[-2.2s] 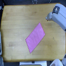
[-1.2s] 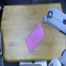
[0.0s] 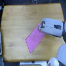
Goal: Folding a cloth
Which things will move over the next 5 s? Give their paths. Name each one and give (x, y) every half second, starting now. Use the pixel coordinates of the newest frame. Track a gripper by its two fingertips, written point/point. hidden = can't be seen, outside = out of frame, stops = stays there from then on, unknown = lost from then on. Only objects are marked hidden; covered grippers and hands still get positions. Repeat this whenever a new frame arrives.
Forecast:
pink cloth: (35, 38) (35, 38) (35, 38) (35, 37) (36, 37) (36, 36) (37, 36) (36, 37) (35, 40) (34, 41) (33, 41)
robot gripper: (39, 30)/(44, 31) (39, 30)/(44, 30) (39, 30)/(44, 30) (40, 30)/(43, 30) (41, 30)/(42, 30) (42, 29)/(42, 29) (42, 28)/(42, 28) (41, 30)/(41, 30) (38, 35)/(38, 35) (34, 39)/(35, 39) (33, 40)/(33, 40)

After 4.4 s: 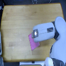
pink cloth: (34, 41) (33, 41) (33, 42) (32, 42) (31, 42) (31, 41) (31, 41) (31, 42) (31, 42) (31, 43) (31, 43)
robot gripper: (35, 38)/(35, 38) (33, 40)/(34, 40) (32, 41)/(32, 41) (30, 43)/(31, 43) (29, 41)/(30, 41) (29, 41)/(30, 41) (28, 40)/(30, 40) (27, 38)/(31, 39) (27, 37)/(32, 38) (27, 35)/(33, 36) (30, 29)/(37, 30)

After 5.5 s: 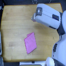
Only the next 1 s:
robot gripper: (34, 21)/(40, 22) (39, 18)/(45, 19) (42, 16)/(49, 17)

